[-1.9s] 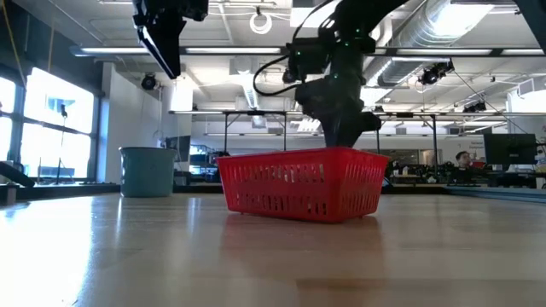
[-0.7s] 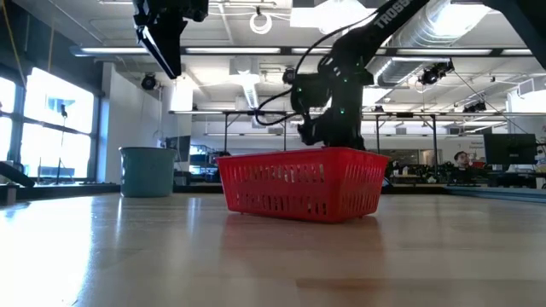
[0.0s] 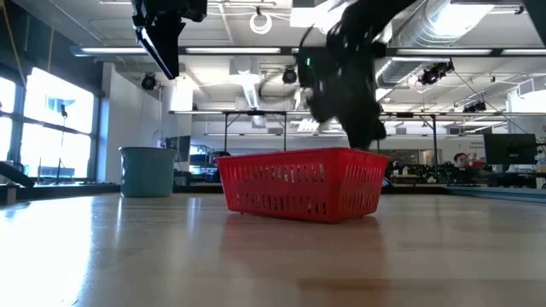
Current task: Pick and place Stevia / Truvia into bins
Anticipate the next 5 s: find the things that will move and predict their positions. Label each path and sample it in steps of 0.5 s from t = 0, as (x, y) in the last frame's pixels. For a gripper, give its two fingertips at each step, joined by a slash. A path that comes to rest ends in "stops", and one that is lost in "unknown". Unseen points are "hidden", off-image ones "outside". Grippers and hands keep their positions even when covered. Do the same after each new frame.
white sweetener packet: hidden hidden hidden hidden hidden hidden hidden hidden (262, 115) (246, 154) hidden
robot's left gripper: (173, 79)/(178, 77) (173, 79)/(176, 77) (171, 83)/(175, 80) (238, 141)/(246, 134) (252, 175)/(261, 175) (255, 193)/(263, 194) (259, 195)/(261, 195) (261, 147)/(263, 146) (261, 124)/(260, 121) (230, 153)/(225, 143) (182, 88)/(182, 80)
robot's right gripper: (359, 166)/(359, 166) (302, 118)/(303, 121) (344, 124)/(362, 131) (370, 113)/(384, 117) (371, 115)/(385, 119) (370, 115)/(385, 119) (370, 116)/(384, 119) (371, 115)/(385, 119) (428, 104)/(436, 104) (417, 83)/(432, 88) (370, 139)/(384, 141)

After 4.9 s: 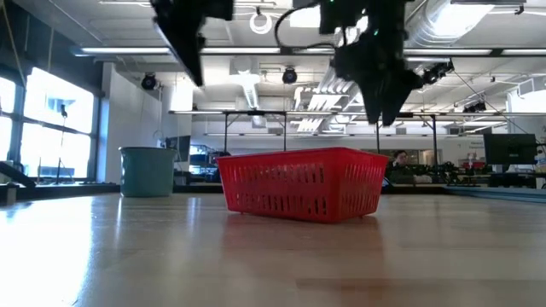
robot's left gripper: (202, 87)/(200, 80) (127, 105)/(132, 98) (132, 104)/(137, 96) (131, 104)/(136, 97) (169, 103)/(173, 96) (237, 131)/(242, 125) (256, 178)/(262, 182) (276, 179)/(283, 181) (264, 192)/(270, 193) (252, 186)/(252, 186) (267, 87)/(266, 83)
robot's right gripper: (376, 122)/(388, 125) (332, 179)/(349, 179) (323, 204)/(339, 203) (306, 153)/(306, 153) (297, 118)/(303, 124) (336, 69)/(362, 79) (367, 74)/(392, 77) (372, 79)/(394, 81) (365, 84)/(387, 84) (364, 84)/(386, 85) (410, 42)/(433, 49)

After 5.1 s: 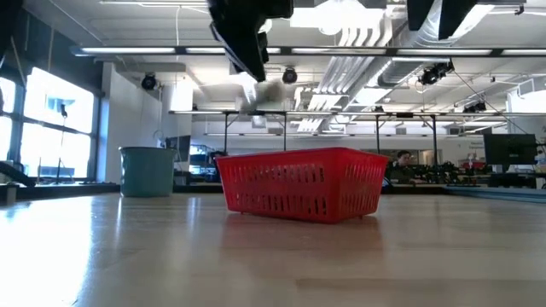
white sweetener packet: (261, 95) (260, 158) stops
white sweetener packet: hidden hidden hidden hidden hidden (212, 193) (287, 117) hidden hidden hidden hidden
robot's left gripper: (260, 82)/(259, 77) (253, 121)/(255, 117) (239, 142)/(252, 136) (237, 186)/(242, 188) (247, 196)/(251, 198) (226, 198)/(227, 199) (278, 109)/(279, 105) (284, 129)/(298, 120) (221, 102)/(222, 92) (144, 59)/(149, 48) (142, 69)/(149, 60)
robot's right gripper: (419, 33)/(444, 42) (423, 30)/(442, 39) (421, 28)/(436, 37) (395, 45)/(419, 51) (391, 50)/(415, 55) (395, 51)/(418, 55) (428, 29)/(440, 39) (463, 4)/(470, 22) (394, 42)/(417, 52) (275, 130)/(300, 143) (261, 193)/(287, 199)

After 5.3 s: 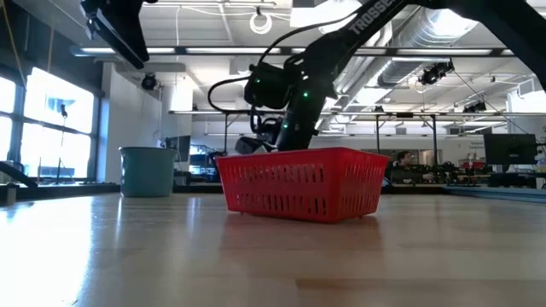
white sweetener packet: hidden hidden (309, 125) (305, 151) stops
robot's left gripper: (143, 69)/(150, 61) (147, 68)/(155, 60) (187, 55)/(195, 36) (215, 72)/(219, 43) outside outside (131, 45)/(124, 21) (107, 65)/(107, 44) (104, 58)/(103, 35) (94, 137)/(96, 122) (86, 165)/(86, 150)
robot's right gripper: (267, 209)/(286, 208) (289, 170)/(290, 170) (308, 124)/(312, 127) (355, 33)/(373, 57) outside outside outside/(413, 12) (458, 2)/(435, 35) (459, 37)/(437, 65) (462, 35)/(440, 63) (470, 77)/(448, 98)

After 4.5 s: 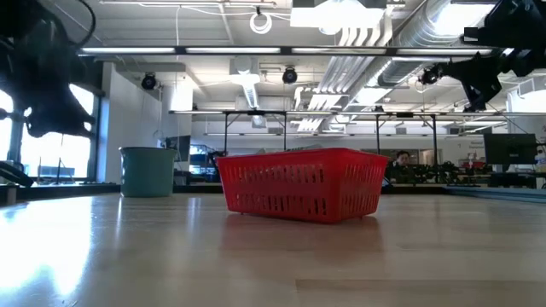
robot's left gripper: (94, 137)/(96, 122) (86, 165)/(86, 150) (123, 131)/(124, 126) (142, 95)/(131, 87) (144, 80)/(124, 74) (143, 78)/(122, 75) (143, 80)/(123, 73) (148, 86)/(133, 80) (148, 77)/(132, 77) stops
robot's right gripper: (462, 35)/(440, 63) (470, 77)/(448, 98) (469, 73)/(448, 95) (464, 53)/(442, 78) (448, 42)/(429, 70) (449, 55)/(429, 81) (419, 73)/(414, 93) (419, 86)/(412, 92) (429, 86)/(415, 92) stops

